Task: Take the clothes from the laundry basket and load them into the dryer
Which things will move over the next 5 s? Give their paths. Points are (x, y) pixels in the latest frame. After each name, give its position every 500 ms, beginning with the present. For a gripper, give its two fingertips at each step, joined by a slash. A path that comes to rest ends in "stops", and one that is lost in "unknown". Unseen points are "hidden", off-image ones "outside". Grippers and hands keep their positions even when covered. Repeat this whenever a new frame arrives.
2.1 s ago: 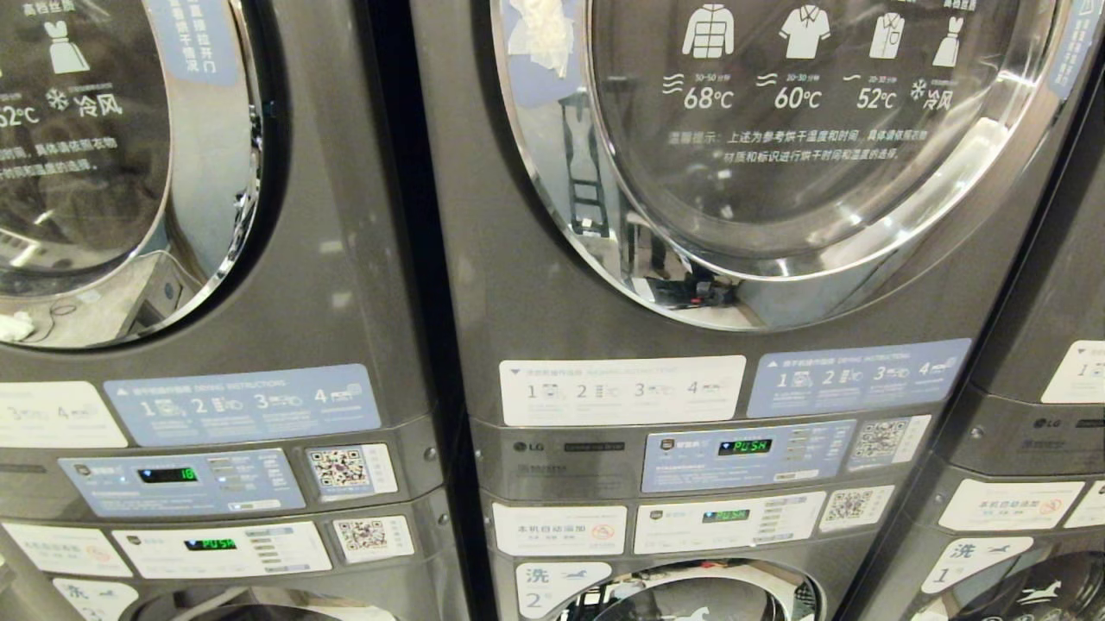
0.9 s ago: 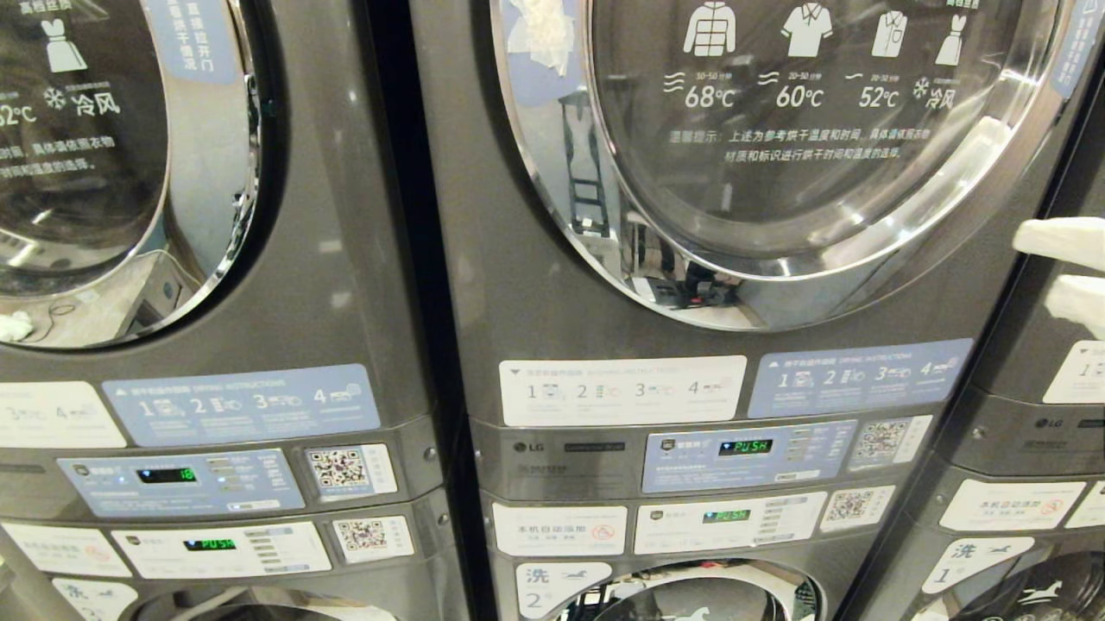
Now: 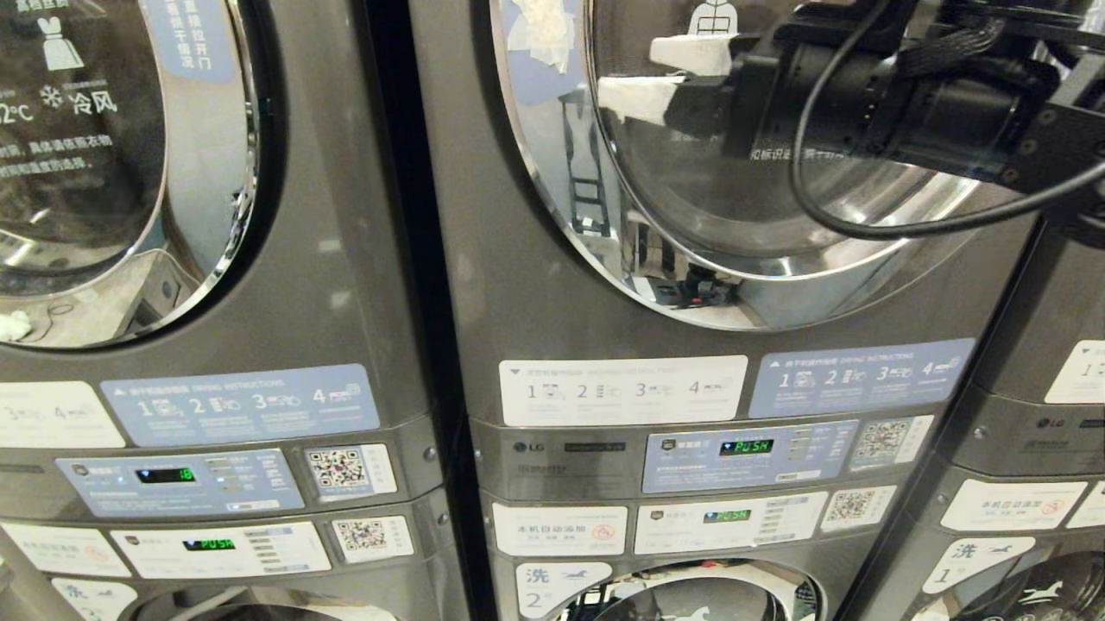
round glass dryer door: (805, 38) (805, 38) (815, 38) (831, 39) (867, 52) (1001, 76) (1103, 113) stops
right gripper: (651, 50)/(597, 93) (586, 82)/(502, 129) (612, 96)/(524, 147) (671, 113)/(585, 174) (760, 131)/(763, 217) outside outside outside outside outside outside

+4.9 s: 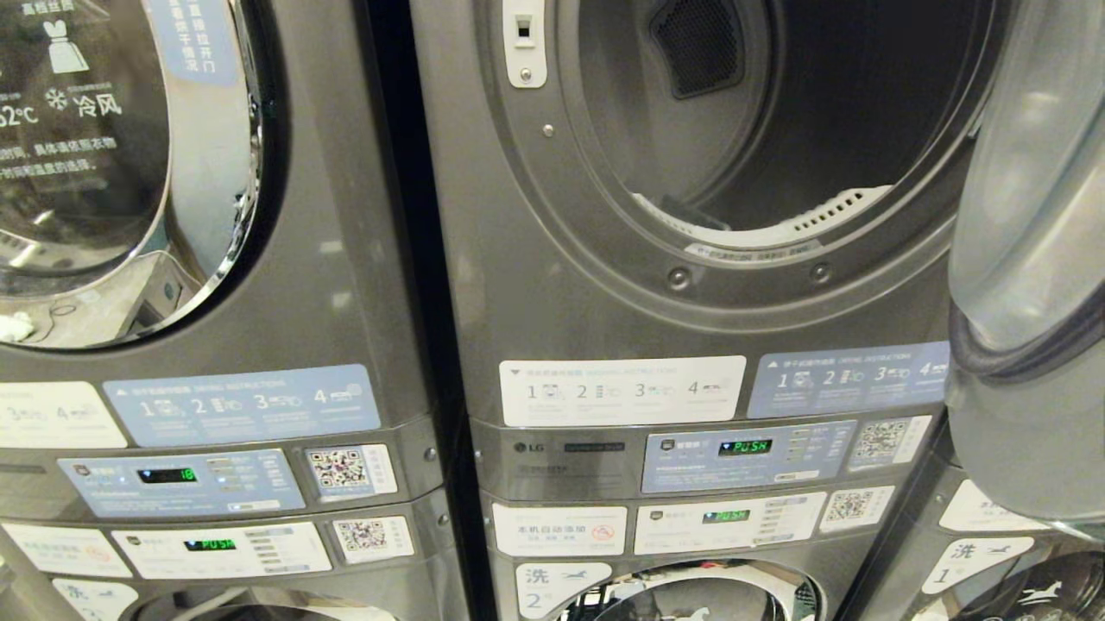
right gripper: outside outside outside outside (1033, 535)/(1024, 545) (1024, 529)/(1015, 540) (1018, 526)/(1009, 538) (1034, 540)/(1025, 551) (1030, 534)/(1021, 545) (1015, 518)/(1006, 530) (1000, 501)/(992, 515)

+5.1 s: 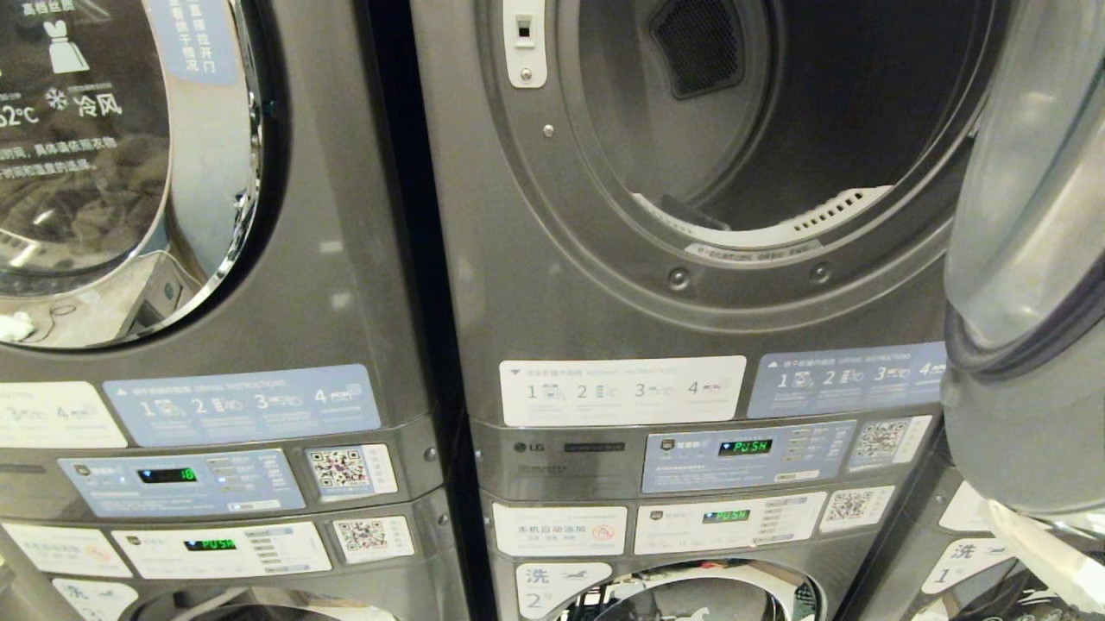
right gripper: (996, 497)/(988, 511) (1036, 516)/(1028, 528) (1065, 526)/(1057, 536) outside outside outside outside outside outside outside outside

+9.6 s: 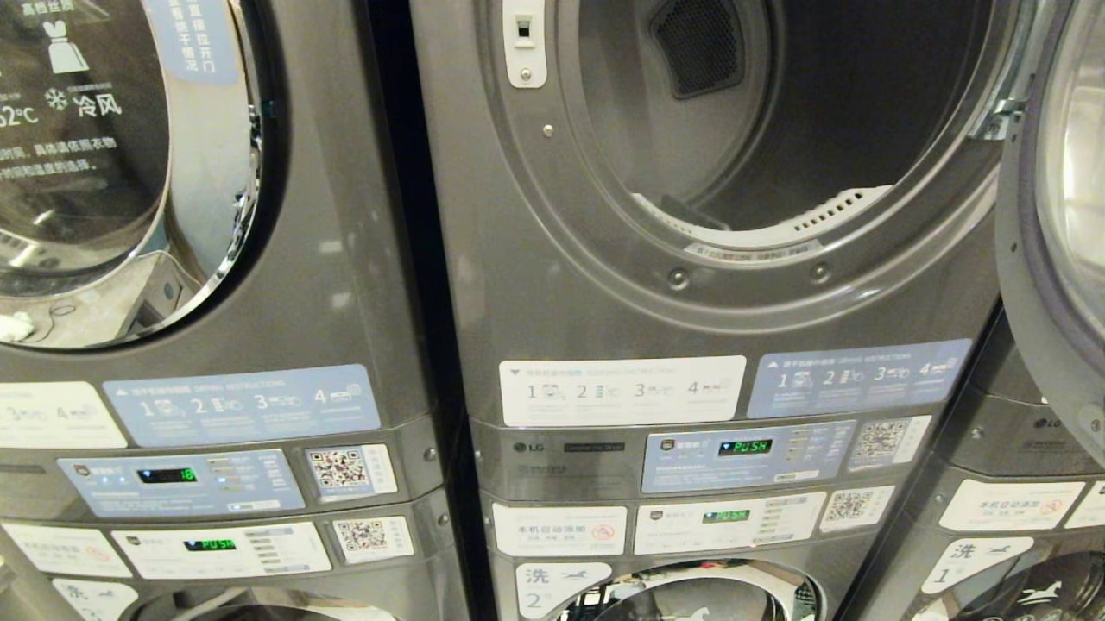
round glass dryer door: (1103, 129) (1103, 138) (1103, 147) (1097, 160) (1074, 164) (1002, 158) (906, 151) (768, 141) (520, 128) (443, 124) (440, 124)

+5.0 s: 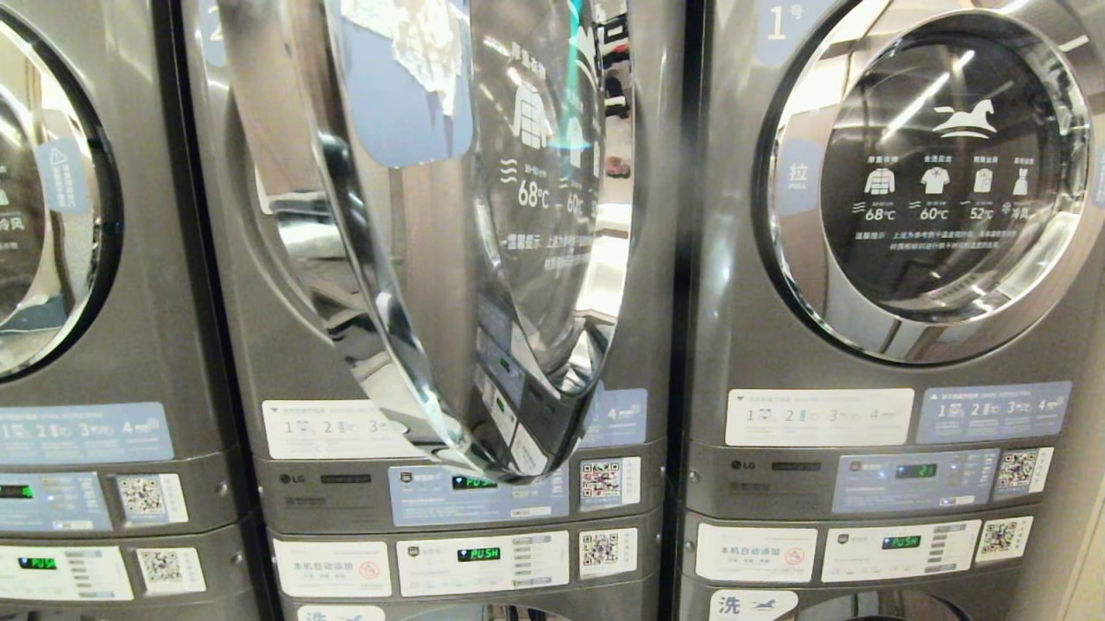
round glass dryer door: (440, 124) (440, 124) (481, 126) (794, 141) (886, 149) (900, 155) (893, 161) (884, 165) stops
left gripper: outside outside (347, 120)/(357, 140) (738, 103)/(744, 122) (921, 123)/(928, 138) (878, 129)/(885, 141) (583, 205)/(587, 218) outside outside outside outside

